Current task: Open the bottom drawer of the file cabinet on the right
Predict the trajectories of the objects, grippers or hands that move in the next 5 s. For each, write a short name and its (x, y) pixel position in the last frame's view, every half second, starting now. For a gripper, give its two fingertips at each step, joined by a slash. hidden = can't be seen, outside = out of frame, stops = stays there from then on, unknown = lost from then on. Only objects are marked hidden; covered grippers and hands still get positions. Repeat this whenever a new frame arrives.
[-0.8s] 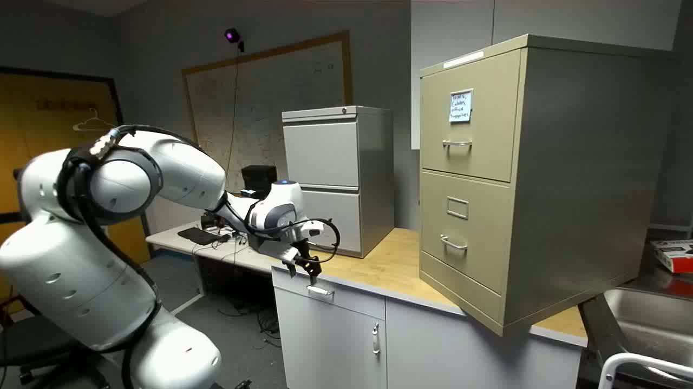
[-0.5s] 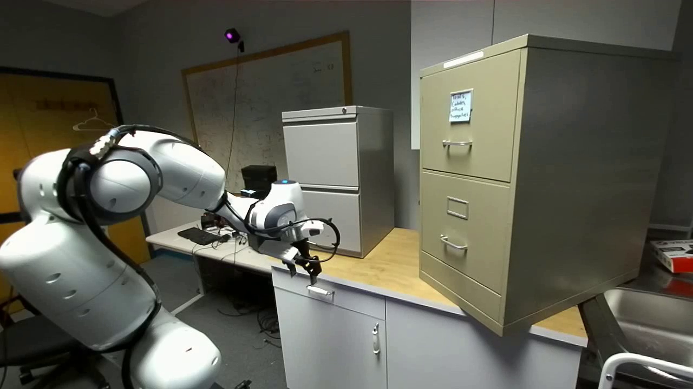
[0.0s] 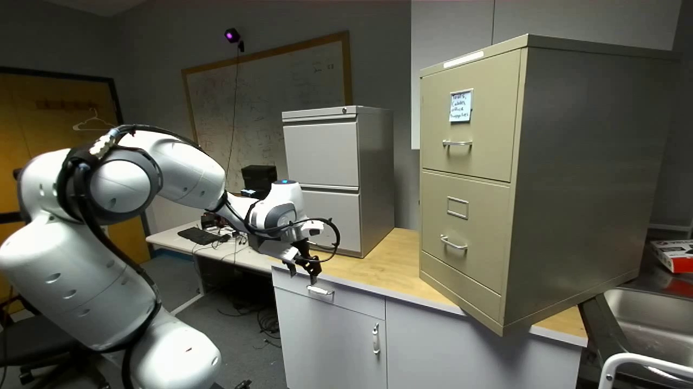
gripper: (314, 283)/(295, 276) (322, 279)/(303, 272) (356, 264)/(339, 253) (388, 248)/(370, 233) (407, 249)/(391, 229) (434, 257)/(419, 233) (457, 258)/(443, 232) (465, 263)/(453, 239) (459, 252)/(455, 242) (454, 246)/(453, 245) (445, 248)/(444, 247)

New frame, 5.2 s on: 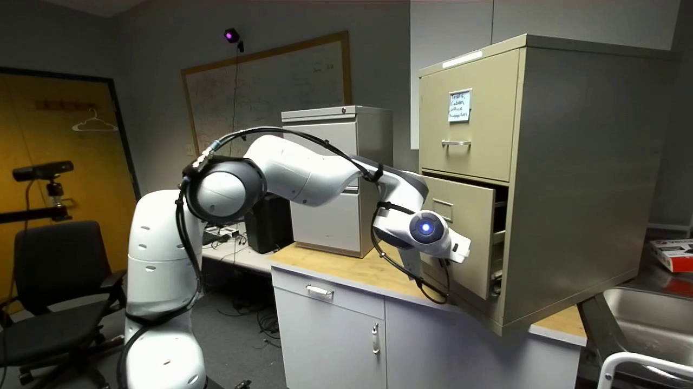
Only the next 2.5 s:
beige file cabinet drawer: (457, 234) (449, 238) (440, 243) (430, 248) (422, 251) (418, 252)
gripper: (439, 250)/(439, 249) (422, 256)/(422, 255) (403, 263)/(403, 262) (384, 269)/(384, 268) (371, 273)/(371, 272) (367, 281)/(362, 269)

